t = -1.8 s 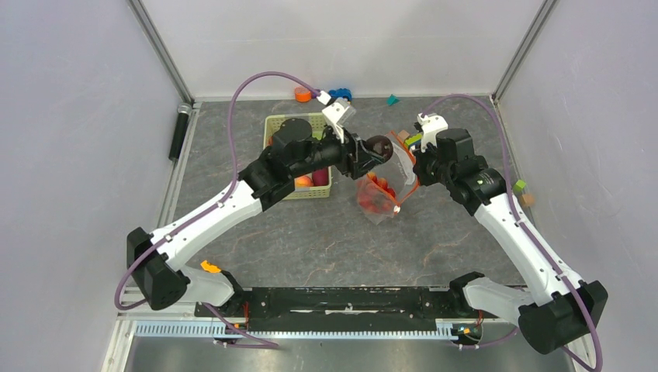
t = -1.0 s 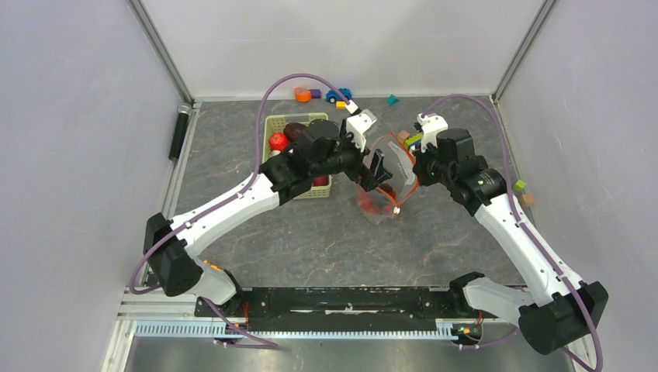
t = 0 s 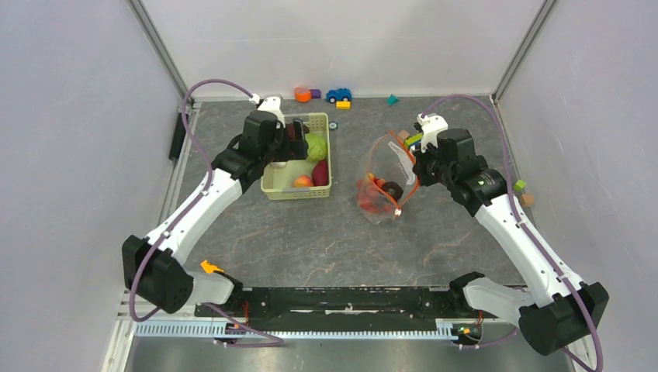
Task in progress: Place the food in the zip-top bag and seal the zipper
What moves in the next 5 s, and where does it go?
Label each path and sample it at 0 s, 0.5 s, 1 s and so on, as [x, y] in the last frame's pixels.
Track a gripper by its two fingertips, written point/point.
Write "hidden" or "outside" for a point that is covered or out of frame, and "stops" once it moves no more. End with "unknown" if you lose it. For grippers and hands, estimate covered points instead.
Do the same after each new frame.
orange-red peach: [303, 183] [303, 183] [303, 183] [303, 182] [302, 182] [308, 170] [319, 150] [364, 146] [378, 152] [384, 159] [381, 166]
robot's left gripper: [278, 147]/[307, 146] [276, 172]/[303, 168] [283, 179]/[309, 176] [291, 181]/[312, 179] [295, 184]/[311, 182] [292, 180]/[308, 178] [294, 147]/[311, 145] [355, 138]/[368, 146] [378, 148]/[392, 159] [370, 141]/[387, 151] [364, 137]/[389, 152]

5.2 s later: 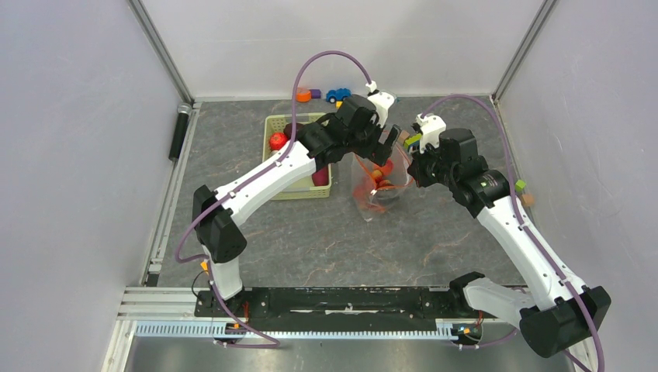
purple sweet potato: [320, 174] [320, 174] [320, 174] [320, 174] [320, 174] [320, 174] [320, 173] [321, 173] [321, 173] [311, 170] [306, 160]
green cabbage: hidden hidden [313, 147] [313, 147] [313, 147] [313, 147] [313, 147] [313, 147] [314, 147] [301, 148] [299, 155]
robot's left gripper: [364, 138]/[390, 153] [367, 141]/[392, 159] [308, 128]/[337, 134] [287, 154]/[312, 145] [293, 173]/[316, 163] [300, 183]/[320, 173] [310, 183]/[325, 174] [316, 183]/[327, 177] [317, 183]/[326, 177] [304, 181]/[315, 175] [298, 172]/[309, 167]

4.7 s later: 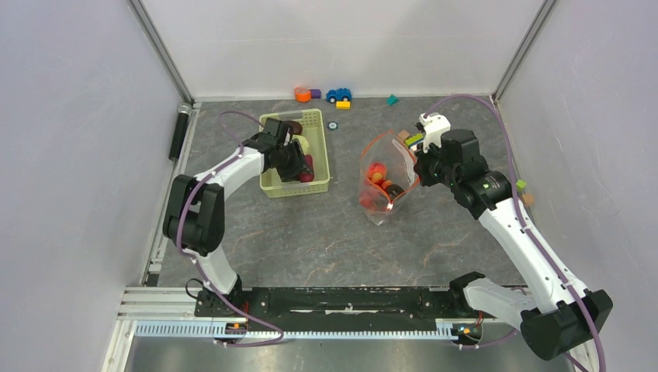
purple sweet potato: [306, 169] [305, 152] [344, 150] [382, 148] [391, 155] [379, 176] stops
green cabbage: [296, 148] [302, 162] hidden hidden [295, 155] [295, 155] hidden [295, 155] stops
robot's left gripper: [300, 178]/[311, 172] [298, 161]/[310, 156] [327, 139]/[339, 140] [370, 155]/[378, 163] [379, 163]/[389, 170] [372, 158]/[392, 173] [366, 150]/[389, 164] [297, 130]/[325, 125] [278, 150]/[302, 138] [281, 159]/[304, 147] [286, 156]/[301, 149]

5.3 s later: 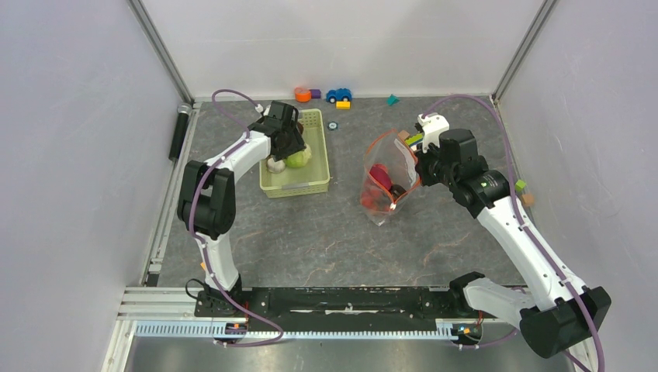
clear zip-top bag with orange zipper: [390, 177] [390, 177] [390, 177] [390, 177] [390, 177] [390, 177] [389, 178] [386, 180] [381, 183] stops
green cabbage: [297, 154] [298, 148] [300, 136] [330, 129] [373, 140] [388, 156] [388, 161] [384, 163] [378, 166] [378, 173] [378, 173]
robot's left gripper: [286, 156]/[301, 149] [284, 156]/[299, 150] [285, 141]/[301, 135] [308, 122]/[322, 122] [357, 137]/[366, 145] [374, 153]/[384, 163] [371, 158]/[383, 167] [369, 158]/[383, 168] [365, 159]/[379, 168] [366, 159]/[389, 177] [352, 139]/[378, 158]

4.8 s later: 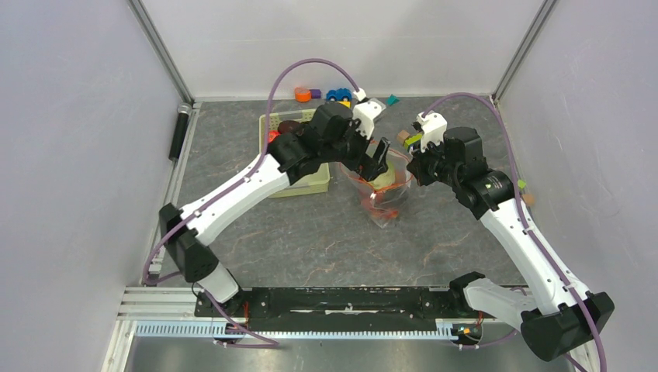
white garlic bulb: hidden hidden [276, 161] [276, 161] [276, 161] [276, 161] [276, 161] [276, 161] [284, 155] [328, 143] [369, 148]
robot's left gripper: [363, 149]/[387, 169] [322, 127]/[352, 140] [271, 129]/[300, 128] [269, 152]/[291, 152] [271, 153]/[288, 153] [275, 153]/[285, 153] [276, 147]/[284, 148] [278, 149]/[279, 149] [278, 134]/[279, 134] [315, 102]/[317, 102] [379, 131]/[380, 132]

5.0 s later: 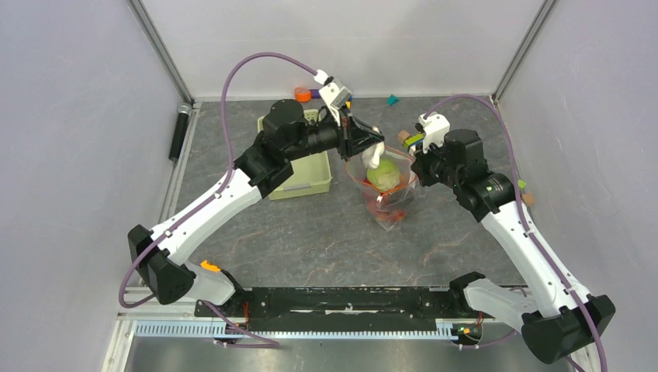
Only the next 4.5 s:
white garlic bulb: [373, 150] [385, 164] [386, 181] [389, 188] stops
robot's left gripper: [383, 135]/[384, 136] [396, 150]/[397, 151] [396, 166]/[397, 167] [386, 177]/[400, 194] [368, 155]/[391, 175] [314, 133]/[343, 142] [277, 129]/[304, 127] [264, 134]/[289, 130] [264, 140]/[287, 137] [267, 145]/[286, 142]

